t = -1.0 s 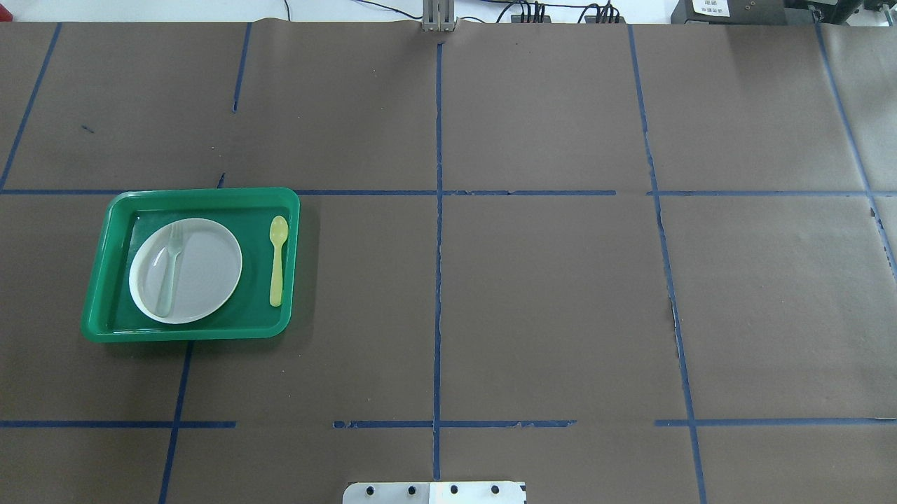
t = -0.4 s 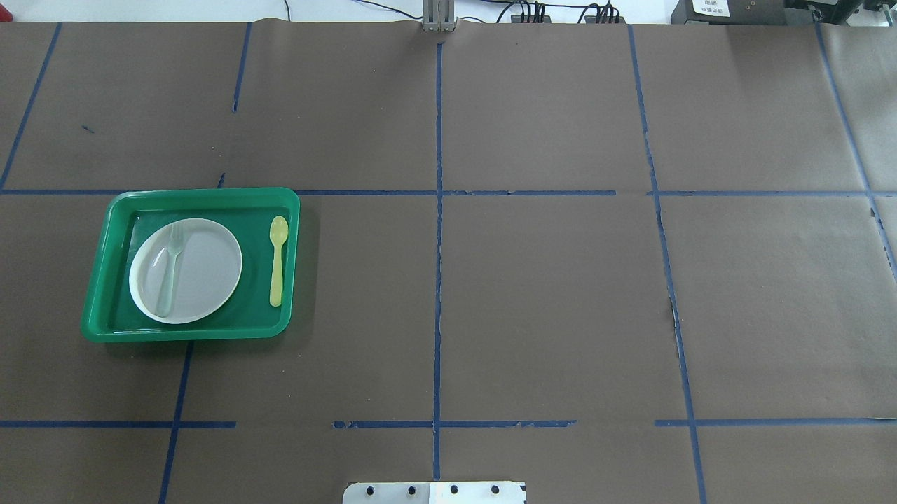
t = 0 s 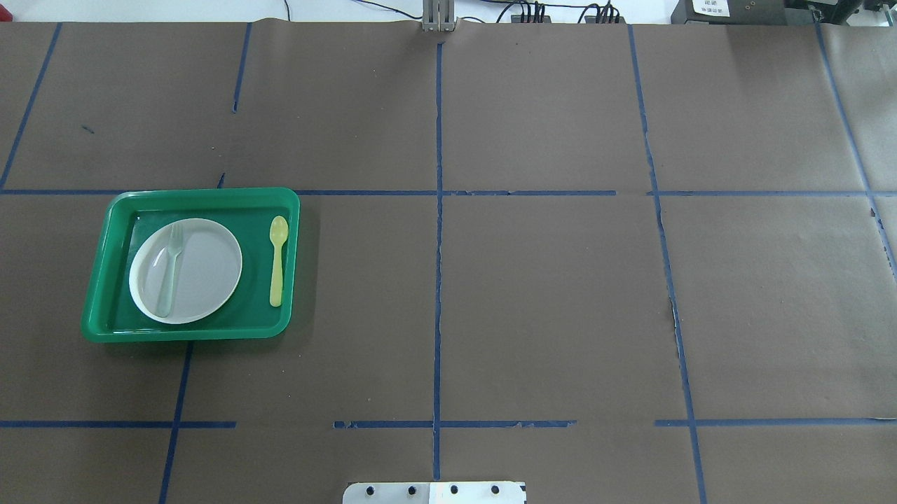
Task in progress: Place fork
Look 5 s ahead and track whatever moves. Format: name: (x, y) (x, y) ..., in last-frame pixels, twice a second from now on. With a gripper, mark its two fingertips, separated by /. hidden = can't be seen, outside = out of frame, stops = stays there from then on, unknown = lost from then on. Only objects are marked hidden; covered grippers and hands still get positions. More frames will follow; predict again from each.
pale translucent plastic fork: (170, 267) (170, 267) (170, 267) (170, 267) (170, 267) (170, 267) (170, 267) (170, 264) (154, 259) (132, 262) (138, 267)
robot's left gripper: outside outside (10, 191)/(67, 196) (100, 231)/(154, 230) (138, 259)/(185, 258) (145, 273)/(188, 272) (154, 278)/(187, 278) (171, 277)/(176, 277) (159, 268)/(164, 268) (117, 271)/(122, 271) (102, 271)/(128, 272)

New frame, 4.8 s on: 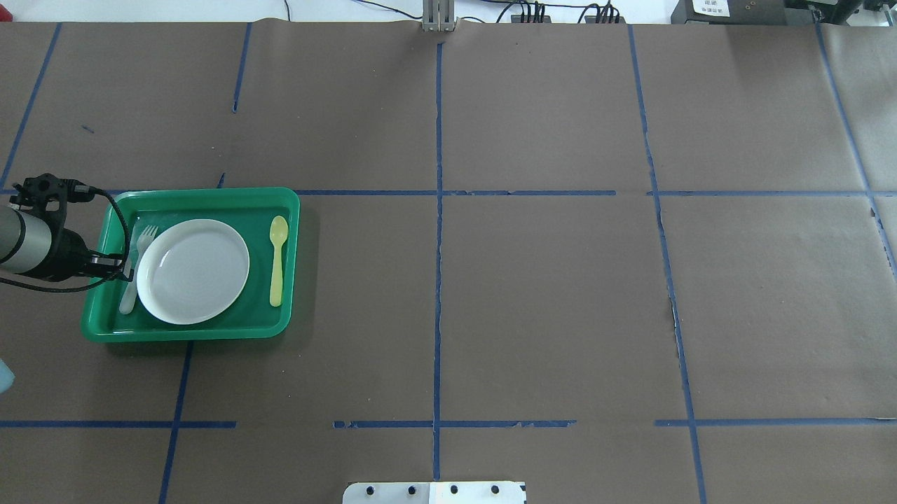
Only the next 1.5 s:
robot's left gripper: (113, 274)/(126, 274) (52, 255)/(104, 254) outside outside

